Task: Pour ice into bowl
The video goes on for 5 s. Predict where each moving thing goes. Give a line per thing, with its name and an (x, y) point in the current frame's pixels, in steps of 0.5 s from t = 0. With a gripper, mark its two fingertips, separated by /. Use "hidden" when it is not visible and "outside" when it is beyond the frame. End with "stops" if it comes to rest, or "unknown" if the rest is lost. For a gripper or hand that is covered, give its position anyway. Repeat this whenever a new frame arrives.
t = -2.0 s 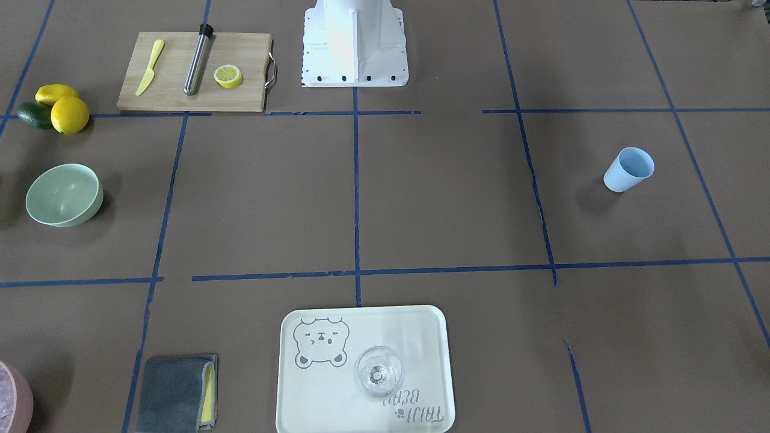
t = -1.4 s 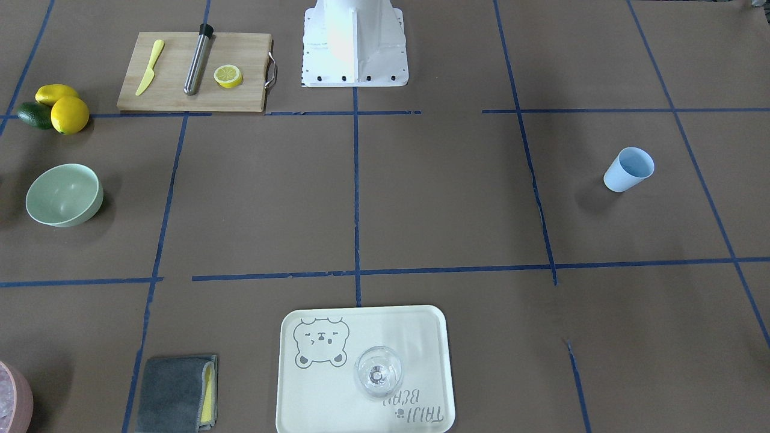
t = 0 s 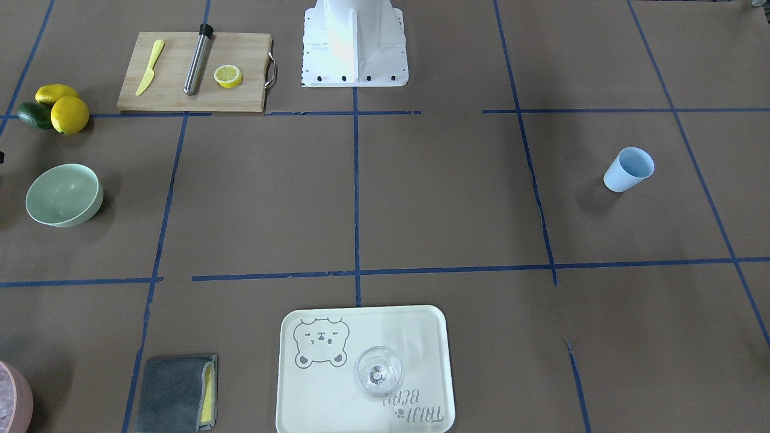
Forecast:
green bowl: (64, 195) (65, 195) (66, 195) (81, 193) (181, 179) (282, 166) (365, 164) (413, 167) stops
robot's left gripper: outside outside outside outside outside outside outside outside outside/(763, 134) outside/(728, 148) (757, 161)/(711, 137)
robot's right gripper: (4, 161)/outside (33, 185)/outside (56, 209)/(17, 214) (58, 210)/(45, 212) (84, 196)/(82, 196) (247, 172)/(246, 172) (372, 159)/(370, 158) (389, 166)/(387, 165) (399, 166)/(379, 162) (362, 164)/(325, 155) (332, 176)/(297, 165)

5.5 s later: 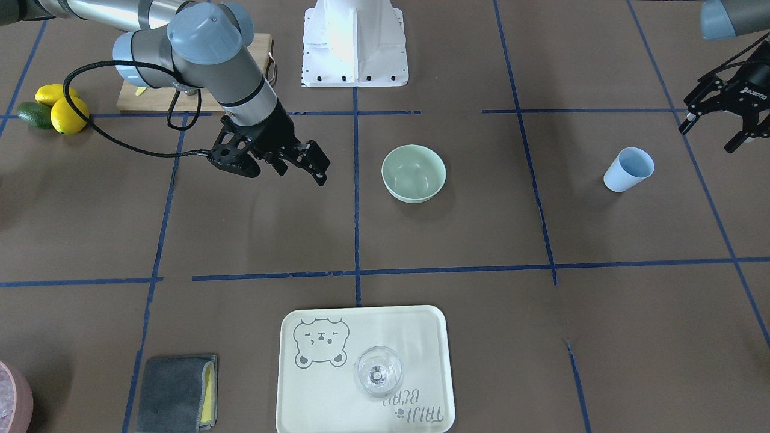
light blue cup: (628, 170) (628, 170) (628, 170) (628, 170) (628, 170) (628, 170) (629, 170) (630, 172) (632, 172) (628, 171) (610, 168)
robot's left gripper: (728, 151)/(684, 133) (702, 145)/(661, 135) (661, 149)/(624, 146) (661, 149)/(623, 146) (651, 155)/(613, 153) (646, 163)/(608, 162) (655, 169)/(616, 170) (651, 179)/(613, 180) (652, 183)/(614, 185) (649, 187)/(617, 189) (631, 184)/(599, 185)
robot's right gripper: (323, 182)/(287, 173) (320, 184)/(283, 175) (309, 179)/(272, 171) (301, 178)/(265, 170) (298, 173)/(262, 165) stops

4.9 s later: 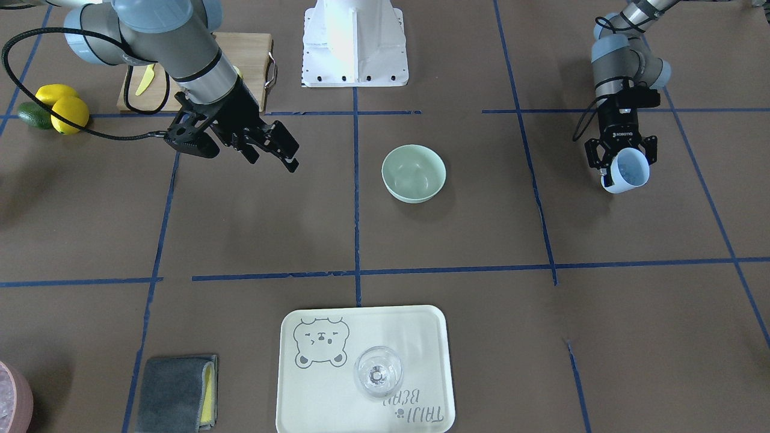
light blue cup: (626, 171) (564, 161) (507, 144) (458, 135) (443, 143) (449, 153) (454, 164) (455, 163) (454, 159) (473, 156) (511, 154)
clear ice cubes: hidden (555, 162) (507, 146) (475, 135) hidden hidden (410, 178) stops
robot's left gripper: (641, 186)/(610, 187) (582, 180)/(548, 178) (518, 160)/(486, 158) (465, 152)/(437, 152) (448, 157)/(431, 163) (449, 173)/(447, 180) (449, 179)/(458, 185) (446, 174)/(460, 179) (445, 170)/(456, 175) (460, 170)/(455, 174) (519, 170)/(492, 174)

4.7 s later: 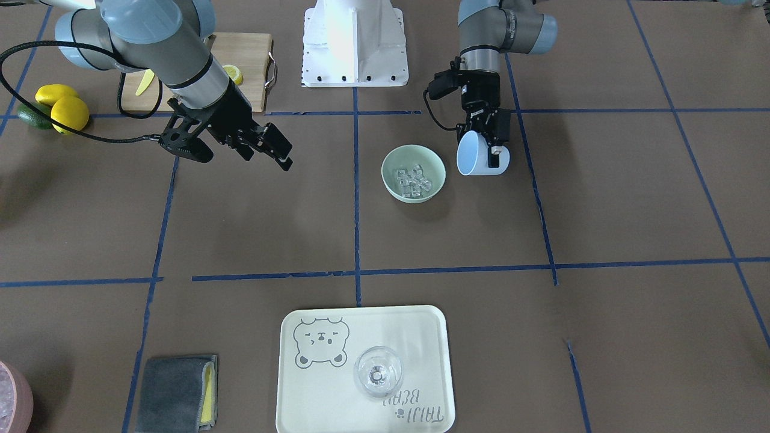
light blue cup: (482, 154) (535, 153) (580, 154) (605, 158) (630, 162) (635, 165) (631, 167) (629, 167) (627, 167) stops
robot's left gripper: (487, 170)/(470, 173) (543, 170)/(512, 174) (604, 166)/(572, 173) (631, 170)/(600, 178) (648, 175)/(620, 180) (653, 178)/(626, 182) (647, 181)/(620, 184) (646, 180)/(617, 184) (645, 176)/(606, 181) (638, 170)/(599, 171) (642, 158)/(602, 153)

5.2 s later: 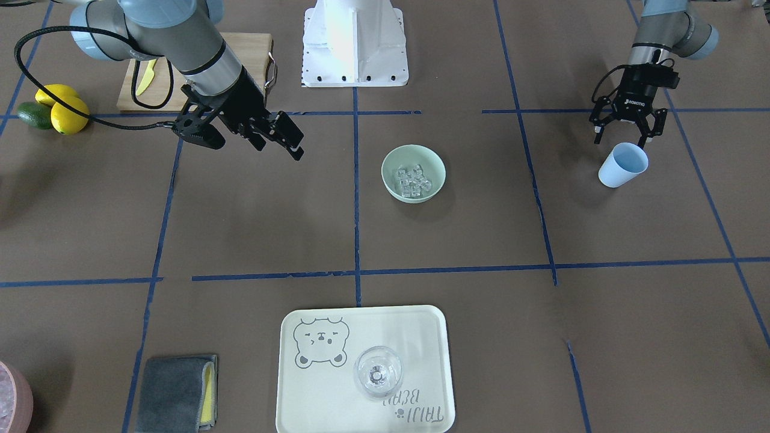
green bowl: (414, 173) (414, 173) (414, 173) (414, 173) (414, 173) (414, 173) (414, 173) (355, 173) (269, 174) (184, 174) (126, 174)
clear ice cubes: (413, 182) (413, 182) (413, 182) (413, 182) (413, 182) (413, 182) (413, 182) (357, 181) (277, 181) (196, 181) (142, 180)
robot's left gripper: (637, 153)/(598, 145) (648, 131)/(609, 118) (689, 128)/(649, 112) (759, 157)/(710, 142) outside/(742, 160) outside/(750, 163) outside/(752, 164) outside/(753, 162) stops
robot's right gripper: (300, 157)/(265, 148) (309, 152)/(273, 144) (326, 143)/(290, 138) (358, 138)/(322, 132) (400, 159)/(362, 150) (405, 174)/(368, 166) (394, 176)/(375, 172) (383, 170)/(381, 169) (302, 162)/(300, 162) (166, 175)/(163, 175) (76, 185)/(74, 185)

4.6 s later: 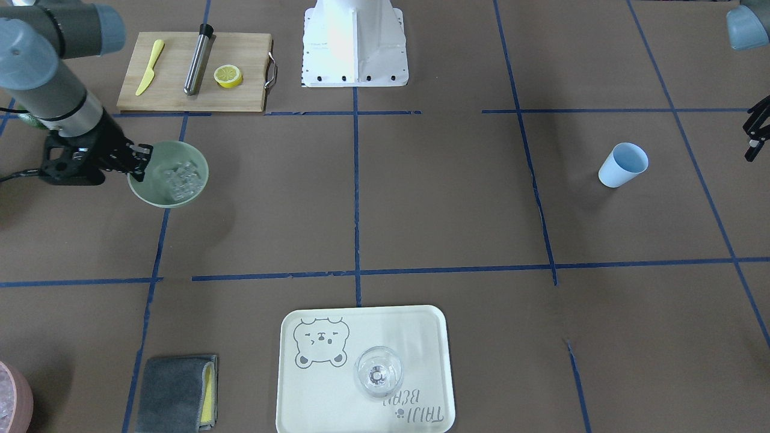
green bowl: (168, 174) (117, 174) (96, 178) (98, 184) (100, 191) stops
clear ice cubes: (182, 180) (134, 180) (114, 183) (115, 188) (116, 194) stops
robot's left gripper: outside/(751, 160) outside/(751, 157) outside/(751, 156) outside/(752, 156) outside/(753, 155) outside/(753, 155) outside/(753, 156) outside/(748, 157) outside/(752, 141) outside outside
robot's right gripper: (142, 178)/(139, 178) (74, 184)/(72, 184) (75, 190)/(73, 190) (78, 196)/(76, 196) (82, 198)/(79, 198) (85, 199)/(78, 200) (88, 192)/(54, 198) (38, 180)/outside outside outside outside

